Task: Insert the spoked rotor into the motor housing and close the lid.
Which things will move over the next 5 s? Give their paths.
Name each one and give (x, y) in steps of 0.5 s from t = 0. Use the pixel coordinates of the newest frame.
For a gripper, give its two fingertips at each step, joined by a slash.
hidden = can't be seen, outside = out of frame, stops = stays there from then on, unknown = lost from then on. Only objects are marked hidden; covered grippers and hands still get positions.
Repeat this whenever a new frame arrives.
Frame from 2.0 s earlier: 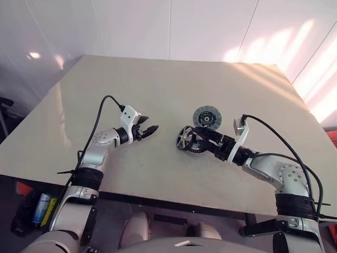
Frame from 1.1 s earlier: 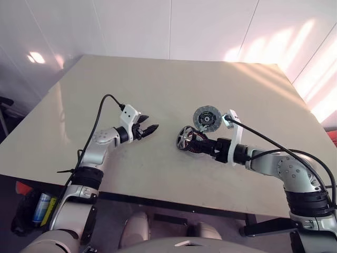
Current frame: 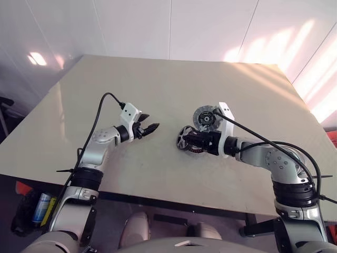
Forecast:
spoked metal rotor: (186, 138) (187, 130) (189, 119) (194, 128) (197, 131) (195, 132) (195, 134) (197, 137) (195, 127) (199, 132) (200, 135)
round grey housing lid: (207, 119) (208, 119) (209, 119) (209, 119) (214, 121) (214, 121) (215, 121) (214, 121) (212, 120) stops
right gripper: (185, 135)/(182, 138) (190, 126)/(189, 129) (194, 116)/(194, 118) (203, 127)/(203, 130) (207, 129)/(207, 131) (204, 130)/(204, 133) (203, 132)/(203, 134) (206, 134)/(205, 137) (204, 124)/(202, 129) (209, 131)/(207, 134) (210, 133)/(209, 137)

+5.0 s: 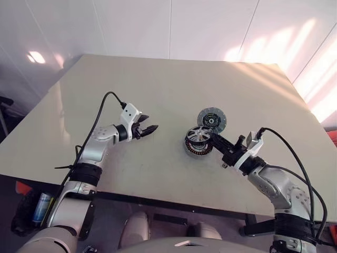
spoked metal rotor: (200, 135) (199, 135) (198, 137) (191, 140) (189, 141) (189, 141) (189, 141) (189, 141) (189, 139) (189, 131) (194, 116)
right gripper: (210, 133)/(209, 137) (209, 133)/(208, 137) (207, 135)/(206, 139) (204, 136)/(204, 141) (204, 134)/(205, 139) (205, 130)/(206, 133) (196, 133)/(198, 136) (195, 134)/(195, 137) (193, 136)/(191, 138) (193, 128)/(193, 131) (199, 113)/(200, 115)

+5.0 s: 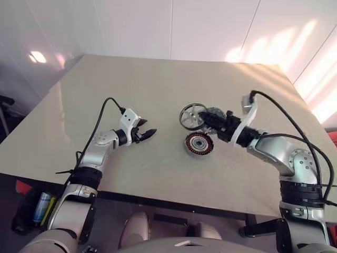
spoked metal rotor: (194, 116) (200, 137) (198, 137) (197, 139) (197, 140) (198, 141) (201, 140) (203, 141) (205, 144) (206, 147) (206, 147)
round motor housing: (199, 145) (199, 145) (199, 145) (198, 145) (198, 145) (198, 145) (202, 143) (203, 145) (205, 147) stops
round grey housing lid: (212, 120) (212, 120) (212, 120) (212, 120) (211, 120) (212, 120) (211, 116) (215, 120) (210, 120) (204, 120) (204, 120)
right gripper: (199, 113)/(200, 115) (205, 133)/(205, 135) (203, 135)/(204, 138) (202, 136)/(203, 139) (203, 137)/(203, 140) (203, 134)/(204, 139) (209, 132)/(209, 142) (208, 136)/(209, 139) (209, 132)/(210, 135) (209, 129)/(211, 131) (213, 132)/(220, 147)

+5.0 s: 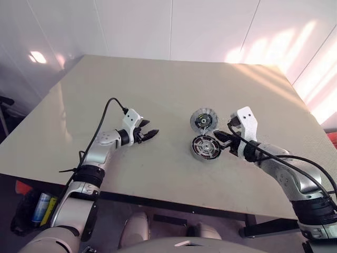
spoked metal rotor: (206, 147) (205, 147) (204, 147) (203, 146) (203, 145) (201, 145) (201, 145) (199, 144) (189, 141) (179, 135) (173, 136)
round motor housing: (206, 149) (205, 149) (203, 148) (202, 148) (203, 147) (201, 146) (201, 146) (199, 146) (188, 143) (178, 137) (172, 138)
round grey housing lid: (204, 120) (203, 120) (201, 120) (200, 120) (201, 119) (199, 118) (200, 118) (199, 118) (195, 118) (197, 123) (193, 126)
left gripper: (150, 121)/(159, 130) (150, 122)/(160, 131) (148, 122)/(157, 131) (155, 118)/(164, 126) (155, 116)/(165, 124) (153, 116)/(163, 125) (152, 116)/(162, 125) (152, 117)/(162, 125) (152, 117)/(162, 125) (146, 118)/(156, 126) (143, 118)/(154, 125)
right gripper: (213, 132)/(220, 147) (205, 130)/(213, 143) (200, 137)/(211, 147) (210, 127)/(210, 132) (202, 132)/(215, 153) (205, 146)/(219, 164) (206, 146)/(215, 159) (204, 144)/(209, 155) (191, 135)/(191, 151) (179, 133)/(177, 141) (166, 130)/(164, 137)

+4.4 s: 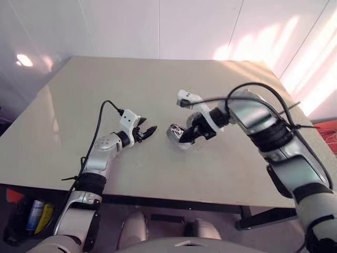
spoked metal rotor: (180, 134) (174, 136) (168, 137) (167, 137) (171, 136) (168, 136) (168, 137) hidden hidden hidden hidden
round motor housing: (180, 137) (174, 138) (168, 139) (167, 139) (171, 138) (168, 139) stops
round grey housing lid: (198, 123) (194, 125) (190, 128) (191, 130) (195, 129) (189, 127) (175, 132) (169, 137) (169, 137) (168, 137) (166, 138)
left gripper: (147, 119)/(157, 126) (144, 118)/(154, 125) (140, 117)/(152, 124) (140, 116)/(151, 123) (141, 115)/(152, 122) (146, 115)/(156, 123) (142, 116)/(153, 123) (136, 115)/(147, 123) stops
right gripper: (182, 133)/(179, 142) (169, 130)/(167, 137) (156, 128)/(154, 133) (168, 118)/(164, 124) (214, 101)/(206, 109) (196, 119)/(194, 123) (173, 122)/(172, 124) (168, 128)/(167, 130) (175, 115)/(173, 118) (171, 129)/(170, 131) (168, 128)/(167, 130)

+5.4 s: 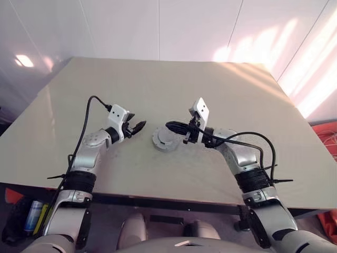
right gripper: (166, 123)/(165, 125) (168, 124)/(162, 137) (169, 126)/(160, 142) (168, 126)/(160, 140) (168, 126)/(160, 140) (168, 126)/(161, 141) (168, 125)/(160, 139) (167, 125)/(160, 139) (168, 125)/(161, 140) stops

